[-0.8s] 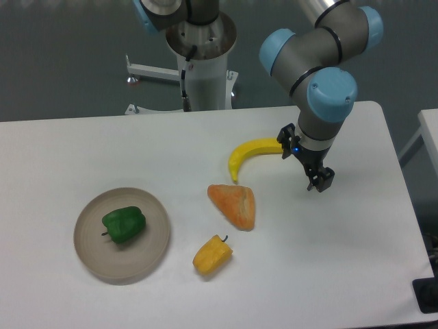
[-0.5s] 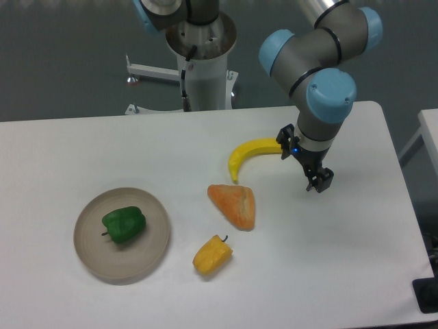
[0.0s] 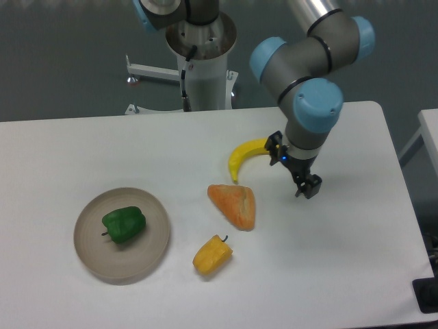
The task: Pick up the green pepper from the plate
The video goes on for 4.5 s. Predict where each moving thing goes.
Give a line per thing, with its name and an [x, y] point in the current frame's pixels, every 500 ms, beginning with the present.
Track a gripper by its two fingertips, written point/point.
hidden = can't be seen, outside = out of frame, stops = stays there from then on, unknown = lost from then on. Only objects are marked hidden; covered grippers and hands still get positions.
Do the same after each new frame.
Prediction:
green pepper: [124, 224] [124, 224] [124, 224] [124, 224] [124, 224] [123, 221] [146, 214] [199, 196] [251, 178] [294, 164]
gripper: [299, 193]/[275, 165] [240, 206]/[216, 178] [172, 230]/[148, 204] [135, 229]/[111, 203] [128, 236]/[106, 210] [121, 232]/[113, 223] [144, 221]/[135, 213] [216, 198]/[206, 190] [271, 177]/[261, 167] [299, 171]/[290, 162]

